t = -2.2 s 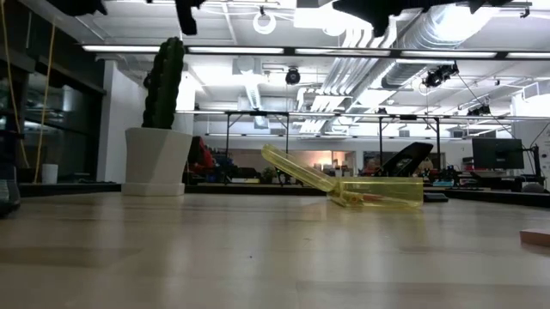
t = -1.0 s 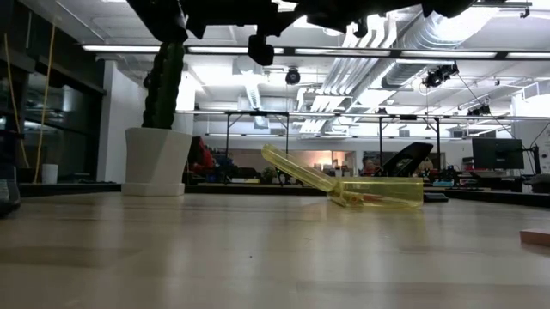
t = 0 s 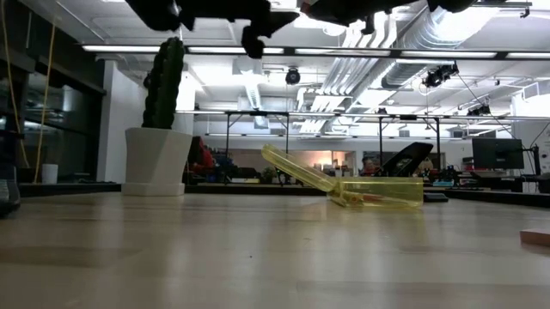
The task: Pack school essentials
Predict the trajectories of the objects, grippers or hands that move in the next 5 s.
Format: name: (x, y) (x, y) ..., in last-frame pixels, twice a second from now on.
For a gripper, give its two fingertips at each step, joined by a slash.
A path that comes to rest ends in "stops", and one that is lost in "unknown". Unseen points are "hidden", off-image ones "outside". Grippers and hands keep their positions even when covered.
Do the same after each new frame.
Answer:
small red eraser: (307, 9) (332, 9) hidden (365, 126) (368, 175) (371, 197) stops
robot's left gripper: (301, 5)/outside outside outside outside outside outside outside outside outside outside (75, 27)/outside
robot's right gripper: (307, 14)/(307, 14) (337, 16)/(337, 16) (341, 1)/(341, 1) (370, 123)/(370, 123) (362, 184)/(362, 184) (360, 186)/(364, 188) (351, 169)/(368, 177) (335, 18)/(338, 37) outside stops

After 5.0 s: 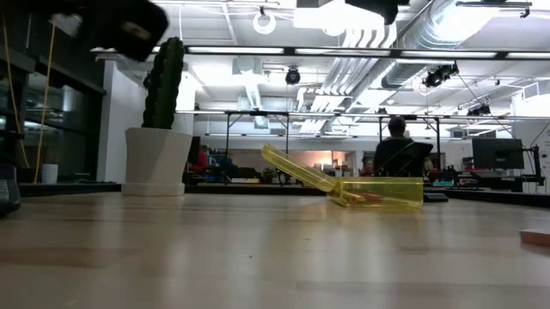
robot's left gripper: (75, 27)/outside outside outside outside (125, 52)/(109, 44) outside outside outside outside outside outside
robot's right gripper: outside outside/(348, 12) outside/(348, 12) outside/(348, 12) outside/(348, 12) outside/(343, 7) outside/(329, 3) outside outside/(295, 5) outside/(289, 3) outside/(295, 2)

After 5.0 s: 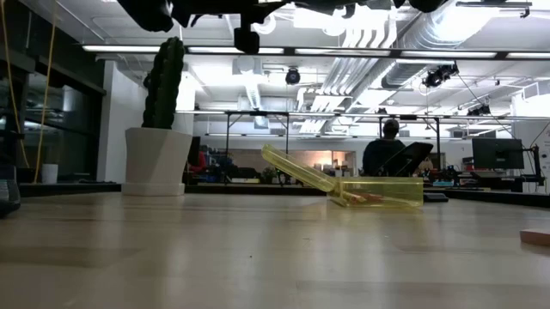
green highlighter: hidden hidden hidden (342, 4) hidden (375, 108) (383, 176) (379, 181) (381, 192) (382, 198) (382, 198)
robot's right gripper: outside/(295, 2) outside outside outside outside (391, 123)/(391, 123) (383, 170)/(383, 170) (380, 171)/(380, 172) (379, 175)/(379, 178) (356, 89)/(357, 102) outside

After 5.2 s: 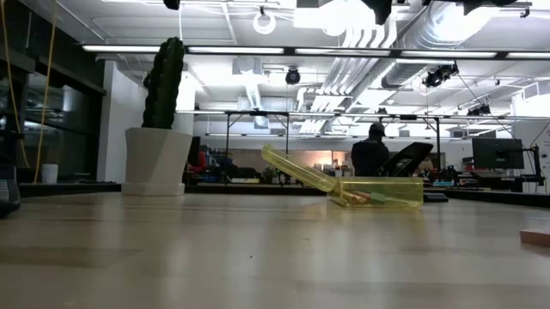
pink sticky note pad: (546, 238) (546, 238) (546, 238) (546, 238) (546, 238) (546, 238) (546, 238) (547, 239) (548, 240) (540, 225) (506, 200)
robot's right gripper: outside outside (366, 33)/(366, 58) outside outside outside outside outside outside outside (457, 63)/(457, 63)

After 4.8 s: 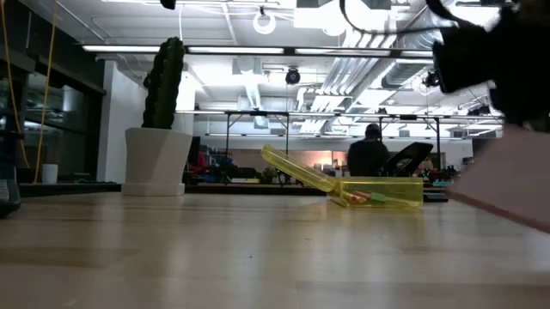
pink sticky note pad: (519, 180) (486, 231) (486, 231) (486, 231) (486, 231) (488, 232) (492, 230) (425, 190) (394, 215) (388, 220) (388, 220)
robot's right gripper: (518, 127)/(518, 127) (427, 40)/(427, 40) (439, 69)/(439, 70) (455, 148)/(443, 168) (460, 206)/(446, 211) (473, 225)/(458, 226) (440, 221)/(440, 222) (400, 143)/(400, 143) (382, 130)/(382, 130) (355, 174)/(352, 185) (345, 172)/(346, 185)

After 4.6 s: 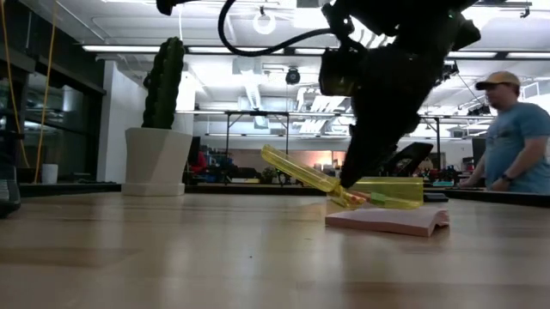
robot's left gripper: outside outside outside outside outside outside outside outside (224, 76)/(218, 58) (263, 195)/(263, 195) (320, 206)/(320, 206)
robot's right gripper: (343, 176)/(343, 183) (353, 180)/(353, 190) (363, 200)/(360, 205) (362, 217)/(359, 221) (371, 222)/(369, 224) (364, 149)/(364, 149) (419, 188)/(424, 212) (391, 195)/(408, 218) (398, 199)/(412, 221) (401, 200)/(413, 221) (397, 196)/(410, 220)

